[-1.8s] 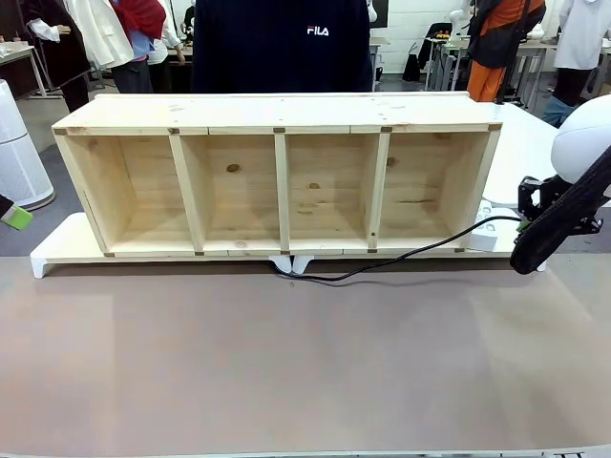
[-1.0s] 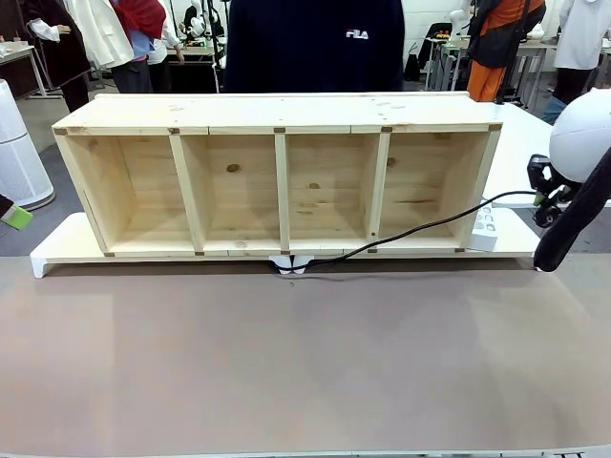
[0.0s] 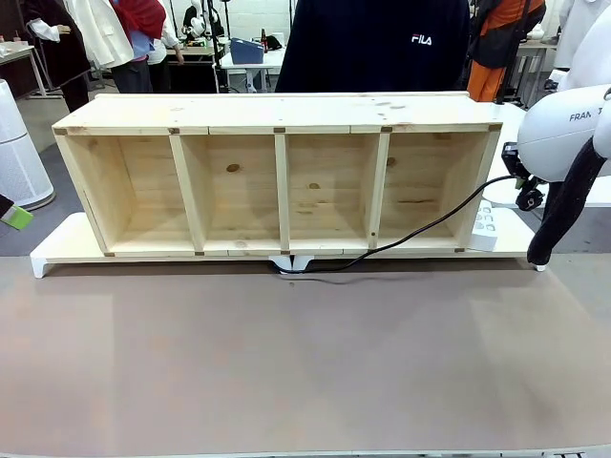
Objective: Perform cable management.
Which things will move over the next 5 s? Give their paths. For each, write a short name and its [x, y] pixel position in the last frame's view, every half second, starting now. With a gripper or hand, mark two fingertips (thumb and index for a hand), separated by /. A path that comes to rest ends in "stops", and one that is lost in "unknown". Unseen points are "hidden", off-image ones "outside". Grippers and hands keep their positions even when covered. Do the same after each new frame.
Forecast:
hand on the right: outside outside outside outside outside outside [514, 177]/[508, 199] [545, 192]/[521, 224] [541, 197]/[528, 217] stops

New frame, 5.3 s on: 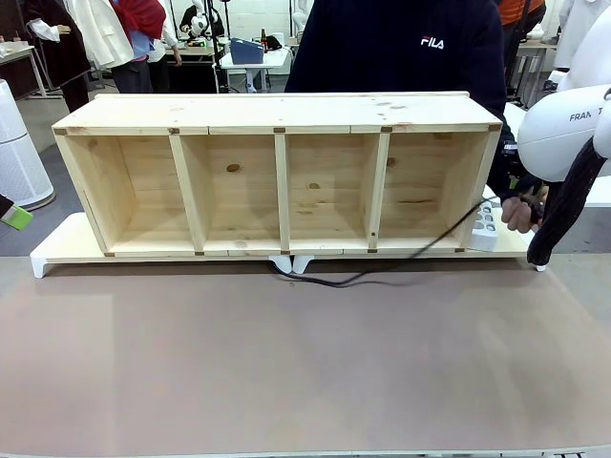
black power cable with plug: [418, 253] [426, 250] [431, 240] [429, 243] [430, 207] [432, 160] [436, 161] [431, 225] [416, 300] [403, 342] [400, 356]
hand on the right: [541, 200]/[526, 226] [572, 192]/[557, 222] [573, 179]/[557, 198] [538, 163]/[523, 176] [550, 106]/[546, 115] [575, 40]/[583, 43] [583, 39]/[595, 43] [551, 86]/[562, 91] [516, 131]/[520, 143] [502, 162]/[501, 182] [490, 181]/[493, 192]
robot's right gripper: [536, 191]/[513, 186] [545, 190]/[507, 181] [553, 188]/[501, 178] stops

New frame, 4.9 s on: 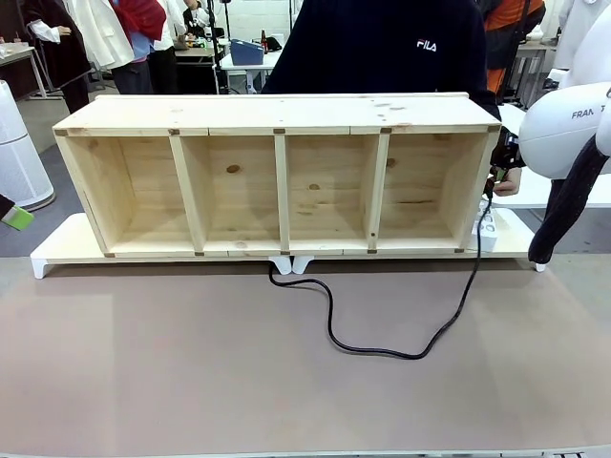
black power cable with plug: [398, 354] [406, 363] [406, 363] [406, 362] [406, 361] [406, 360] [406, 360] [406, 360] [414, 357] [418, 355] [418, 355]
hand on the right: [491, 177]/[494, 190] [485, 196]/[491, 198] [481, 200]/[486, 200] [481, 200]/[485, 201] [480, 200]/[485, 202] [480, 200]/[484, 203] [481, 201]/[486, 204] [481, 201]/[488, 205] [481, 206]/[491, 210] stops

